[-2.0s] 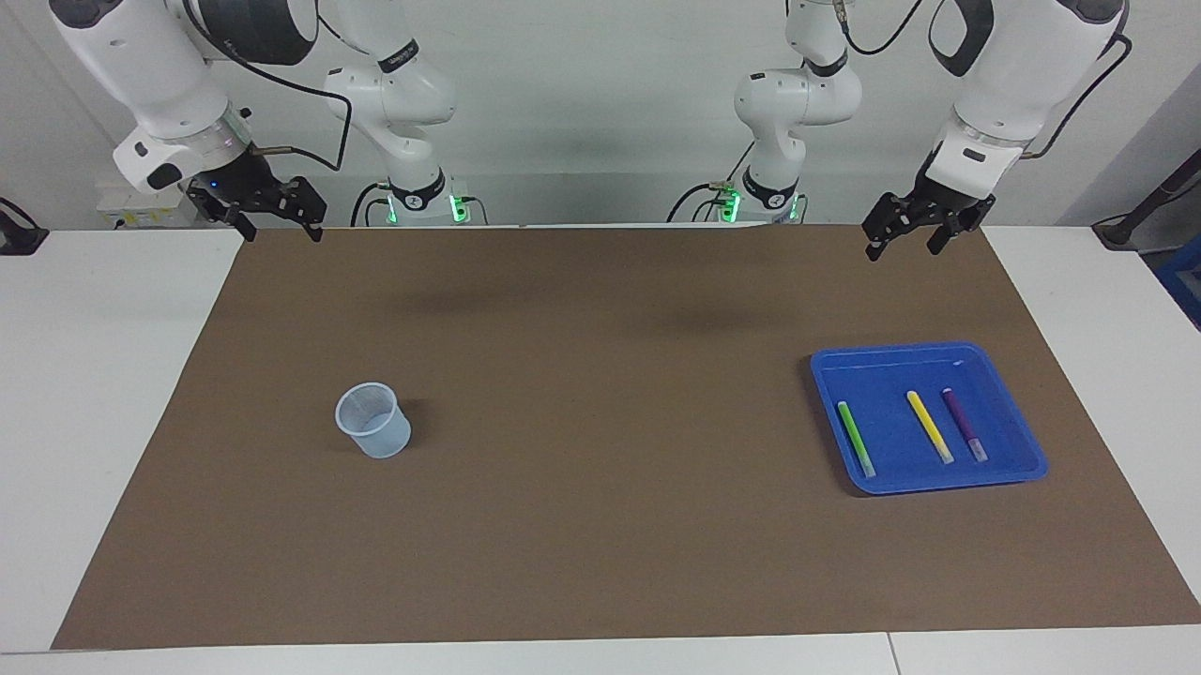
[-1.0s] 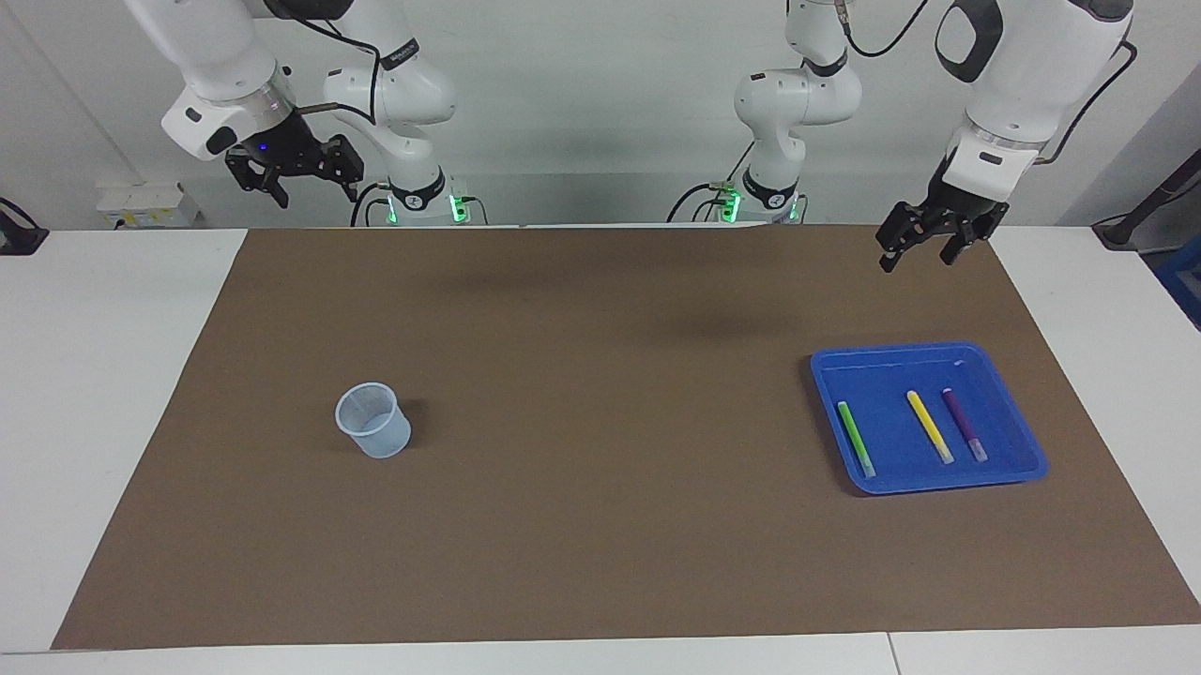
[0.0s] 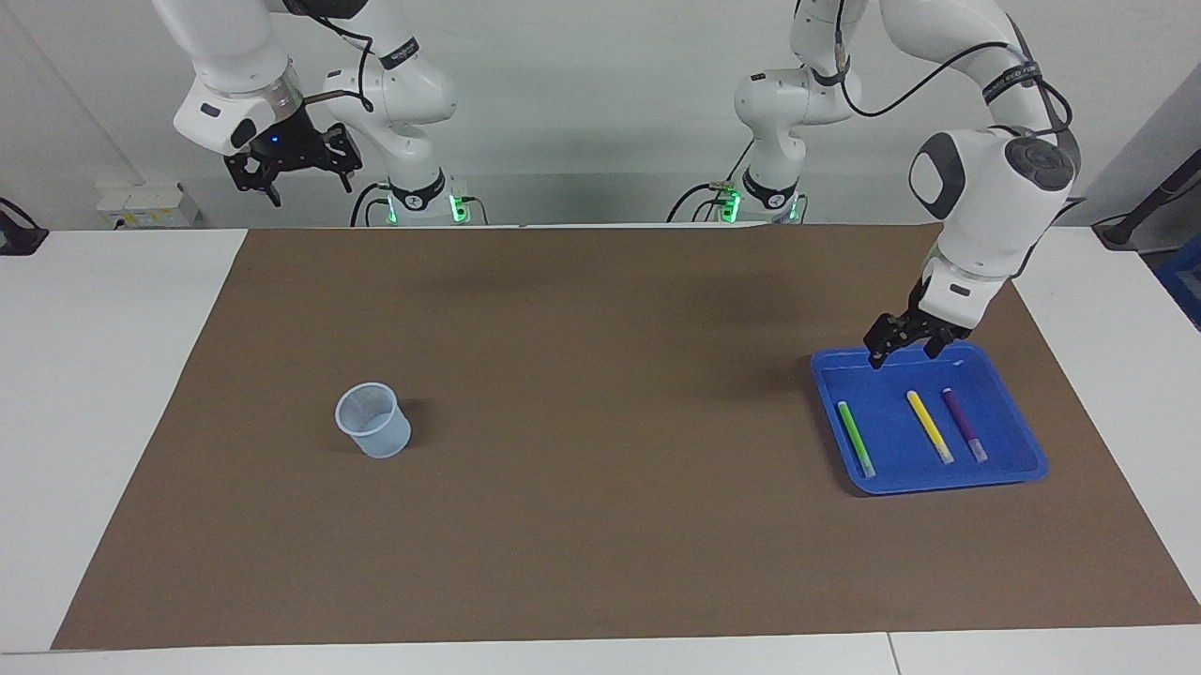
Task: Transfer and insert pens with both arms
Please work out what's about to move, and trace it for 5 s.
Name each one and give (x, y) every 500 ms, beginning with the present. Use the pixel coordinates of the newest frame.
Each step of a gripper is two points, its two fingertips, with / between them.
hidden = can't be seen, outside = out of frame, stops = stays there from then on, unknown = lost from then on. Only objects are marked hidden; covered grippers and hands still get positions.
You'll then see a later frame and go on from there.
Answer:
green pen: (856, 439) (856, 439) (856, 439) (856, 439) (856, 439) (858, 439) (864, 435) (879, 409) (841, 349) (756, 311) (694, 251)
robot's left gripper: (877, 366)/(928, 356) (857, 409)/(905, 399) (849, 422)/(896, 412) (842, 424)/(887, 414) (838, 425)/(870, 418) (845, 423)/(853, 422) (846, 421)/(855, 419) (862, 390)/(871, 388) (833, 329)/(840, 326) (737, 293)/(744, 290) (678, 227)/(684, 224)
robot's right gripper: (279, 200)/(345, 187) (286, 206)/(352, 195) (289, 220)/(355, 210) (288, 237)/(355, 229) (292, 236)/(358, 230) (293, 236)/(359, 229) (293, 236)/(359, 229) (294, 235)/(360, 228) (315, 233)/(379, 224) (370, 252)/(425, 241) (412, 264)/(464, 249)

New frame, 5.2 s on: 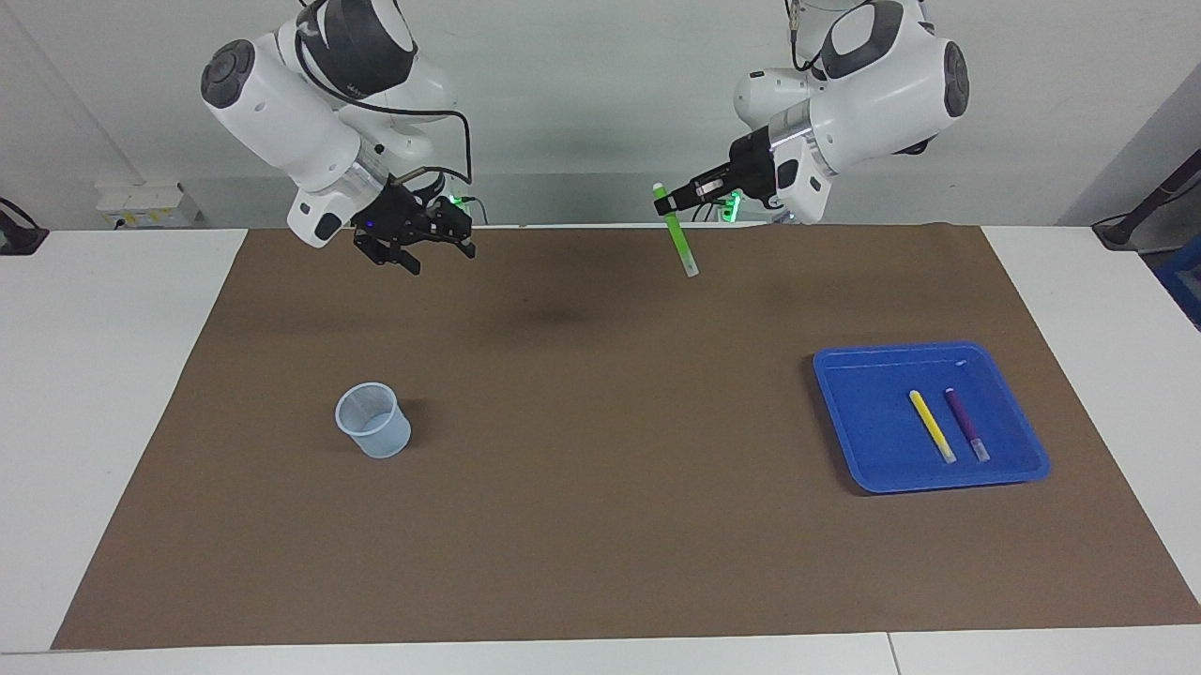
green pen: (676, 231) (602, 222) (548, 202) (499, 181) (488, 173) (488, 173) (494, 181) stops
robot's left gripper: (659, 209)/(664, 207) (581, 202)/(587, 199) (529, 179)/(535, 177) (471, 154)/(477, 154) (468, 148)/(476, 151) (470, 150)/(477, 153) (473, 162)/(480, 166) stops
robot's right gripper: (420, 269)/(471, 253) (431, 268)/(481, 251) (401, 266)/(449, 243) (398, 258)/(444, 233) (376, 258)/(418, 235) (414, 246)/(454, 221) (455, 227)/(498, 208) (455, 222)/(497, 202) (477, 214)/(511, 197) (481, 195)/(510, 182) (485, 191)/(508, 180)

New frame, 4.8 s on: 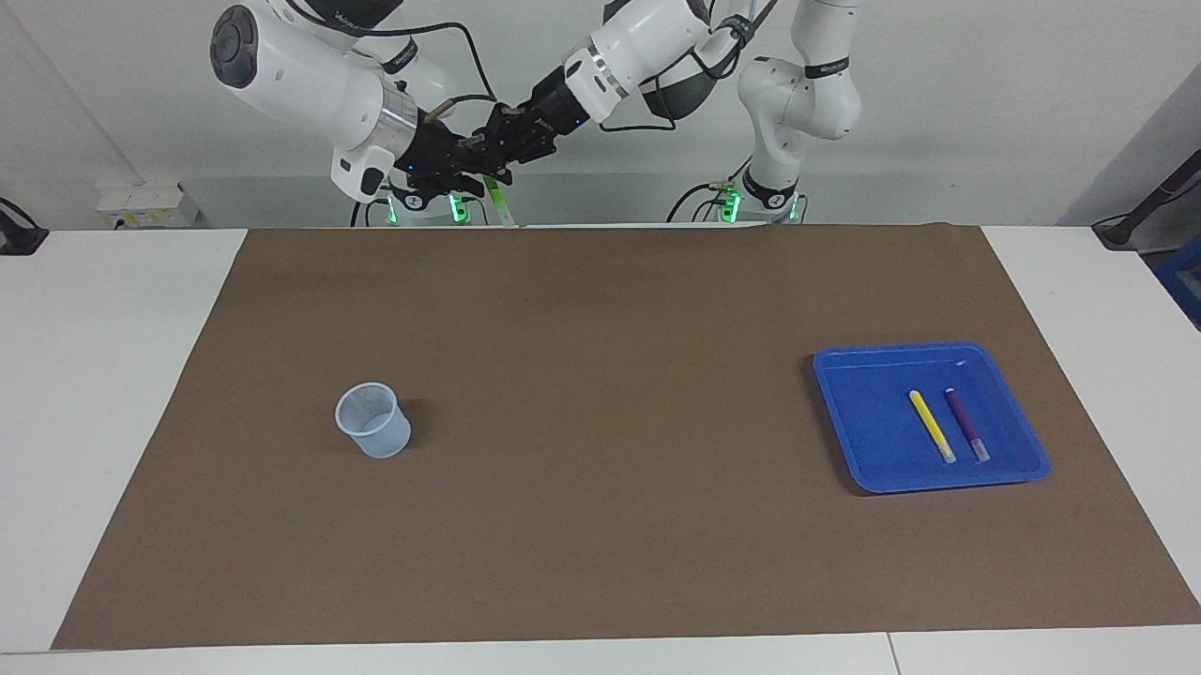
green pen: (497, 186) (497, 186) (497, 186) (494, 188) (483, 193) (451, 207) (406, 247) (371, 281) (346, 307) (348, 333) (349, 351)
robot's left gripper: (473, 165)/(480, 168) (473, 165)/(480, 168) (474, 164)/(480, 167) (474, 164)/(481, 167) (459, 145)/(492, 162) (482, 134)/(521, 148) (569, 193)/(606, 194) (675, 246)/(702, 235) (757, 275)/(776, 256) (828, 292)/(854, 270) (856, 334)/(896, 312)
robot's right gripper: (483, 191)/(509, 178) (487, 190)/(506, 182) (490, 189)/(501, 185) (490, 190)/(500, 185) (487, 190)/(496, 186) (449, 206)/(457, 203) (410, 248)/(418, 247) (373, 283)/(378, 284) (349, 306)/(353, 307) (354, 331)/(358, 333) (352, 349)/(356, 352)

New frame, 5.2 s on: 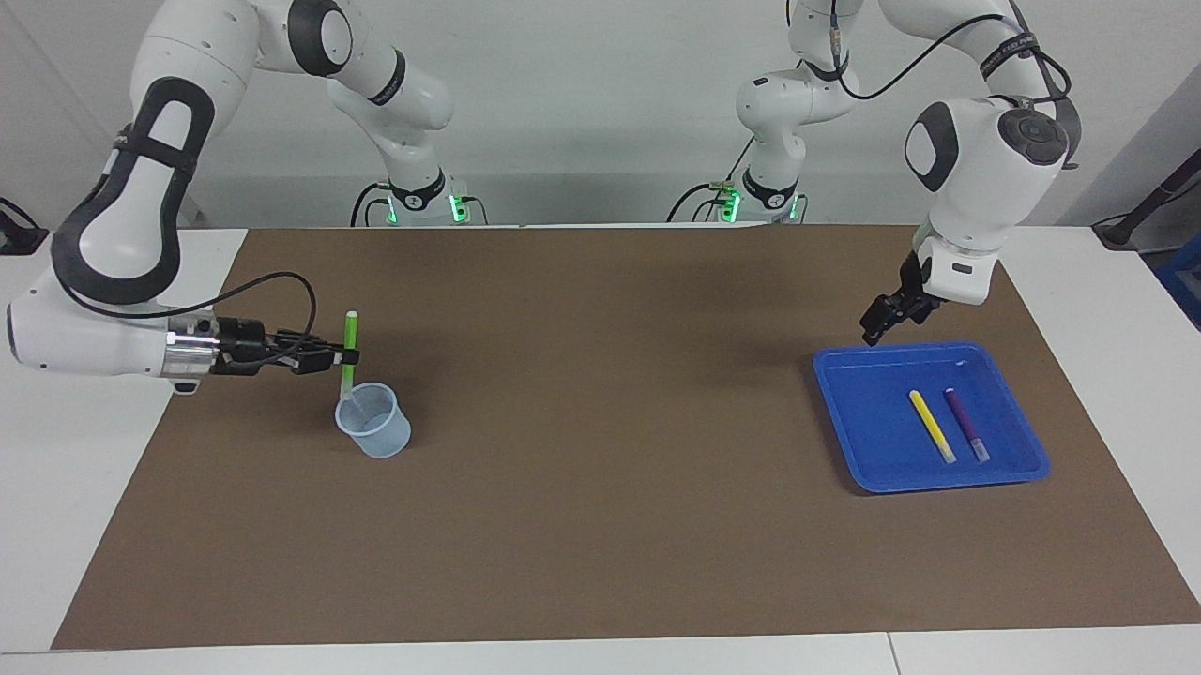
green pen: (349, 356) (357, 368) (365, 371) (370, 373) (368, 377) (375, 404) (377, 416) stops
robot's left gripper: (871, 342)/(915, 322) (901, 361)/(950, 346) (894, 392)/(943, 382) (901, 402)/(948, 394) (897, 409)/(942, 403) (898, 407)/(943, 402) (908, 418)/(954, 413) (909, 433)/(955, 428) (912, 437)/(951, 433) (923, 438)/(940, 437) (930, 437)/(939, 436)
robot's right gripper: (355, 353)/(359, 357) (363, 367)/(366, 371) (371, 368)/(373, 372) (374, 370)/(377, 375) (374, 373)/(376, 377) (368, 369)/(376, 382) (360, 352)/(376, 366) (348, 313)/(380, 315) (324, 285)/(368, 280) (301, 267)/(358, 257) (310, 233)/(367, 224)

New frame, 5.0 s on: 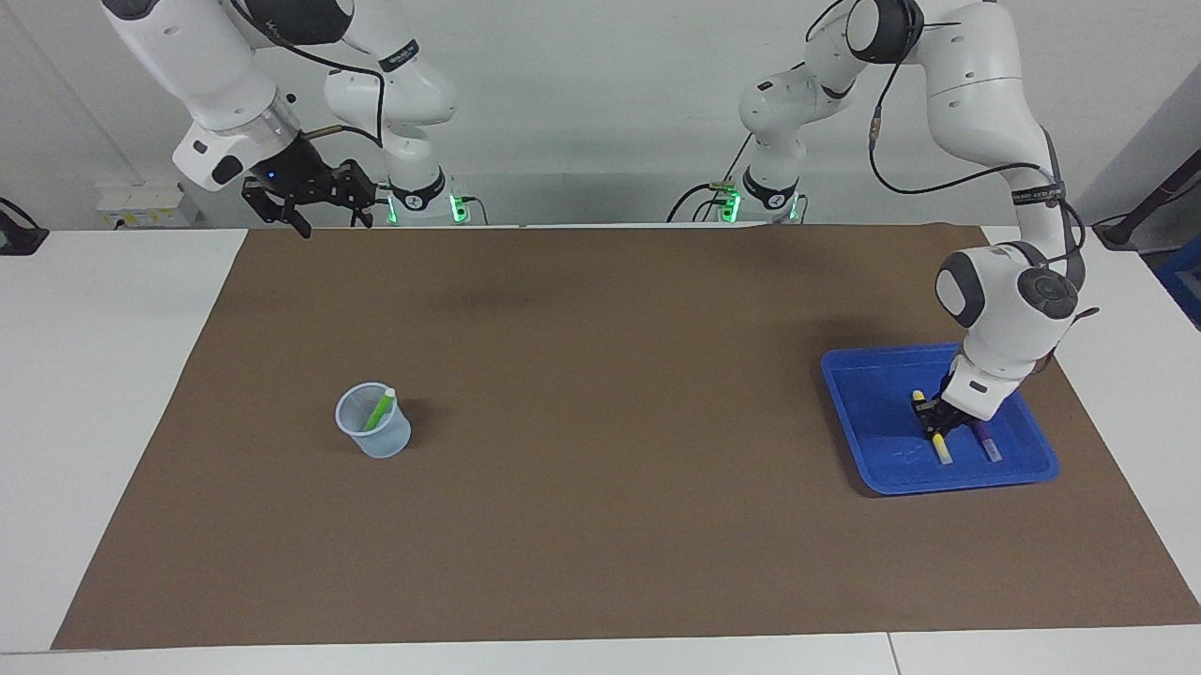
yellow pen: (933, 426) (933, 421) (938, 407) (934, 390) (892, 370) (810, 352) (712, 327) (612, 302) (577, 294) (573, 308) (561, 305)
robot's left gripper: (930, 437)/(939, 435) (932, 431)/(941, 430) (938, 418)/(948, 416) (932, 400)/(942, 398) (894, 380)/(903, 378) (806, 363)/(813, 359) (712, 332)/(718, 327) (611, 315)/(616, 309) (576, 306)/(581, 300) (576, 323)/(579, 316) (562, 317)/(565, 310)
robot's right gripper: (310, 232)/(368, 223) (305, 243)/(366, 232) (307, 252)/(368, 241) (344, 256)/(397, 238) (377, 274)/(424, 256) (381, 279)/(428, 261) (399, 278)/(441, 260) (468, 276)/(512, 260) (482, 275)/(527, 259) (486, 268)/(527, 254) (492, 273)/(531, 258)

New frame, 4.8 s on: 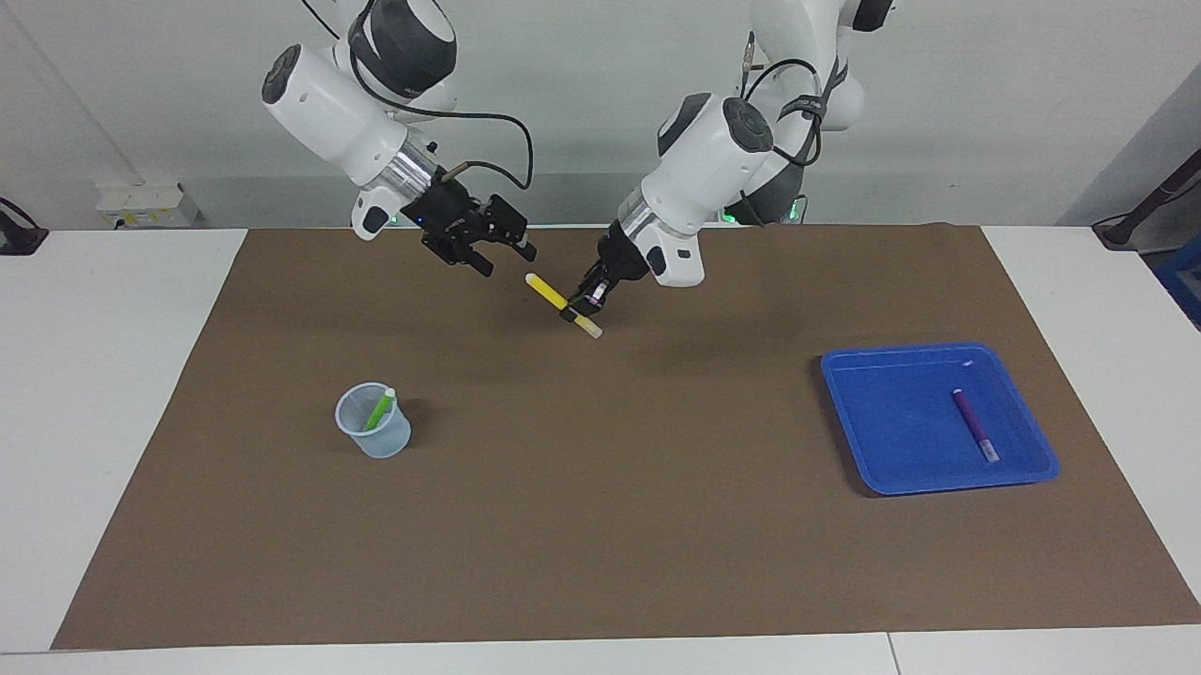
yellow pen: (563, 306) (557, 303) (554, 301) (551, 299) (542, 293) (542, 295) (539, 297) (533, 301) (505, 307) (427, 319) (351, 340)
robot's left gripper: (567, 319)/(570, 313) (560, 316)/(563, 309) (556, 314)/(560, 307) (555, 313)/(559, 306) (546, 307)/(550, 301) (547, 308)/(550, 301) (544, 313)/(548, 306) (543, 313)/(547, 306) (535, 317)/(553, 286) (623, 355)/(628, 313) (716, 382)/(712, 338)
robot's right gripper: (492, 272)/(532, 257) (500, 274)/(533, 262) (507, 276)/(537, 265) (512, 278)/(536, 270) (511, 282)/(535, 273) (515, 282)/(532, 275) (522, 279)/(531, 276) (522, 279)/(531, 276) (497, 287)/(507, 284) (410, 299)/(422, 296) (334, 321)/(347, 318)

